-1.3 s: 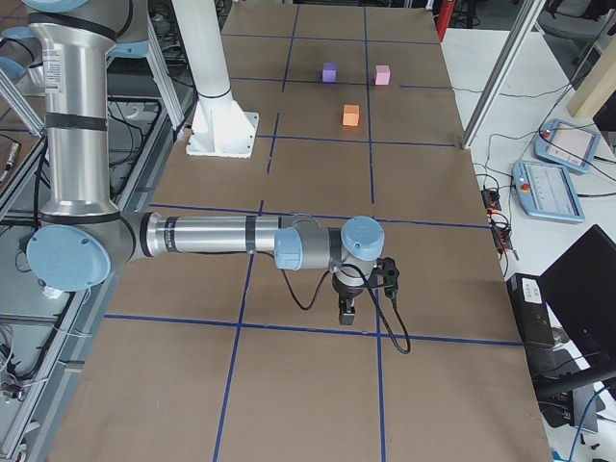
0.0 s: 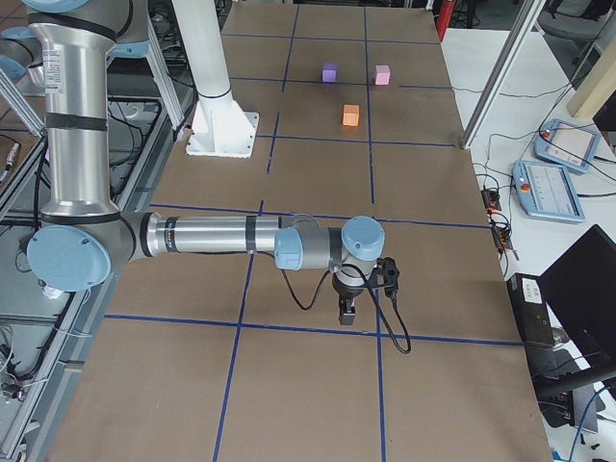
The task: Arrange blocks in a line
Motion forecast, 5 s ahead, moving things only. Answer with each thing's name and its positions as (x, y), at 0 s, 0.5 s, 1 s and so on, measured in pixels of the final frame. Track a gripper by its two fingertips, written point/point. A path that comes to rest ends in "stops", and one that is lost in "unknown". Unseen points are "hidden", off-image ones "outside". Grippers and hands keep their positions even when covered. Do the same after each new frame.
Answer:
orange block: (351, 115) (351, 115) (351, 115) (351, 115) (351, 115) (351, 115) (351, 115) (351, 115) (351, 115) (352, 113) (355, 102)
robot's left gripper: outside (364, 8)/(361, 16) (350, 47)/(349, 56) (345, 77)/(345, 88) (344, 93)/(345, 105) (346, 98)/(348, 111) (345, 103)/(346, 115) (343, 108)/(345, 121) (344, 109)/(345, 122) (344, 114)/(345, 122) (346, 100)/(347, 106)

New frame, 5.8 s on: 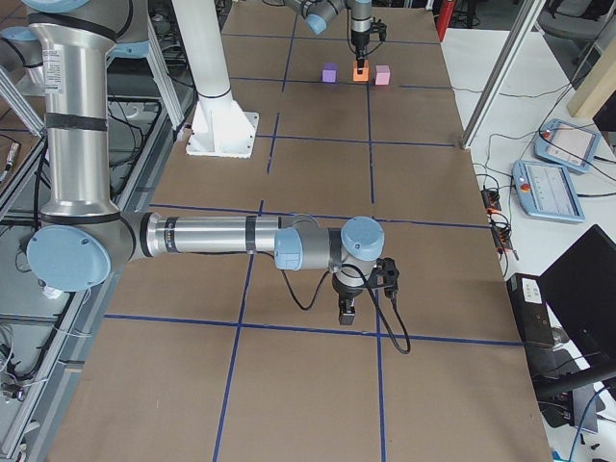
robot's left gripper: (354, 70)/(354, 77) (350, 67)/(351, 73) (347, 68)/(347, 74) (347, 70)/(347, 76) (347, 70)/(347, 76) (348, 69)/(348, 75) (349, 66)/(349, 76) (356, 59)/(356, 69) (366, 37)/(367, 47) (369, 12)/(368, 23) (351, 2)/(349, 11)

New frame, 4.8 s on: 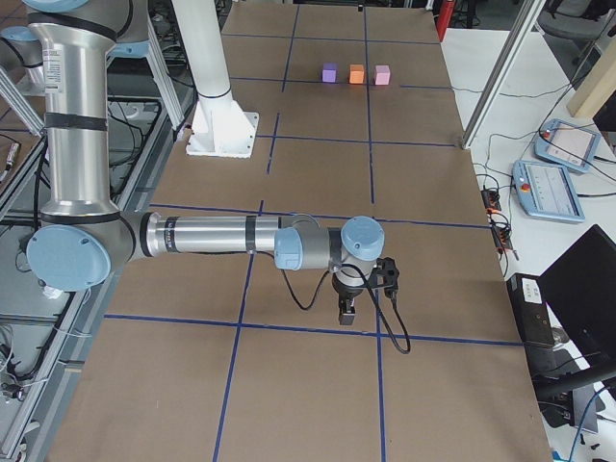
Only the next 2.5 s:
robot's left gripper: (356, 5)/(354, 14) outside/(345, 6) stops

